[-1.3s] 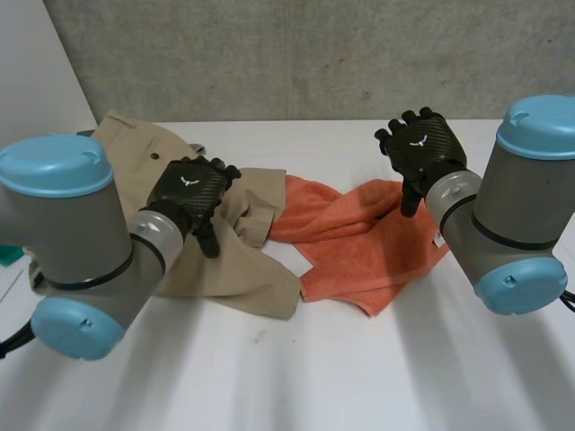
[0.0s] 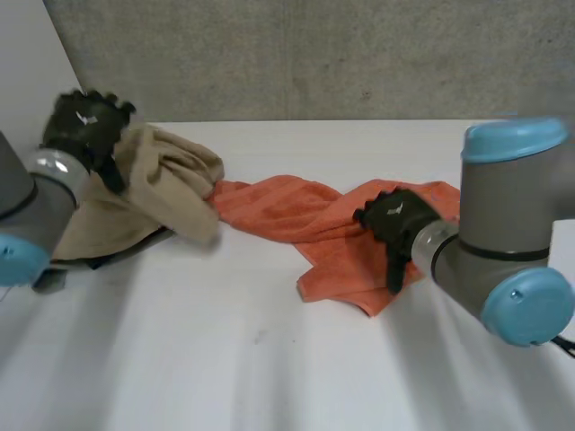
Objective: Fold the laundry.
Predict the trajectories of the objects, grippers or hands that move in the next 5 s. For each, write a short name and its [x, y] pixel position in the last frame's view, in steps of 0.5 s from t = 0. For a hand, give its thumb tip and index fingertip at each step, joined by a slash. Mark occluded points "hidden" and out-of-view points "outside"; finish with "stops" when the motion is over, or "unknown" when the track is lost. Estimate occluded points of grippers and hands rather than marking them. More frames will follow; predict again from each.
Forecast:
orange towel: [340, 232] [340, 232] [340, 232] [340, 232] [340, 231] [334, 189] [356, 166] [369, 182] [337, 211] [305, 241] [312, 238]
tan buttoned garment: [133, 193] [128, 187] [100, 174] [94, 180] [102, 189] stops
left robot hand: [118, 188]/[132, 109] [135, 208]/[151, 153] [105, 186]/[111, 154] [96, 188]/[106, 131] [138, 230]/[156, 150] [192, 248]/[212, 173] [213, 228]/[226, 181] [202, 227]/[210, 198] [172, 265]/[188, 220] [142, 304]/[166, 242] [174, 296]/[194, 249]
right robot hand: [394, 289]/[357, 216] [363, 296]/[331, 232] [368, 290]/[335, 224] [382, 282]/[348, 212] [368, 275]/[339, 226] [360, 153]/[341, 122] outside outside outside [447, 268]/[431, 200] [456, 250]/[442, 205]

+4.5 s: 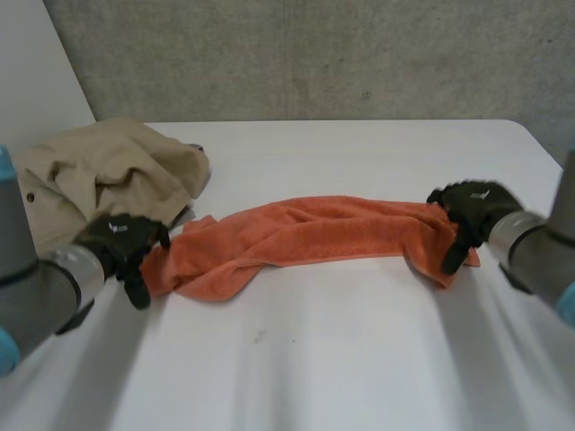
orange towel: [305, 241] [312, 238] [317, 218] [335, 128] [337, 143] [334, 202] [338, 210] [339, 207] [339, 209] [364, 264] [368, 162]
left robot hand: [142, 304]/[166, 242] [174, 296]/[194, 249] [157, 229]/[173, 192] [135, 80]/[148, 61] [169, 138]/[181, 115] [177, 260]/[194, 222] [173, 283]/[192, 243] [177, 277]/[195, 240] [165, 254]/[182, 220] [130, 326]/[157, 291] [141, 126]/[155, 97]
right robot hand: [447, 268]/[431, 200] [456, 250]/[442, 205] [528, 195]/[506, 158] outside [509, 192]/[493, 157] [513, 226]/[494, 188] [512, 252]/[493, 214] [509, 259]/[488, 221] [505, 264]/[482, 227] [561, 308]/[553, 273] outside

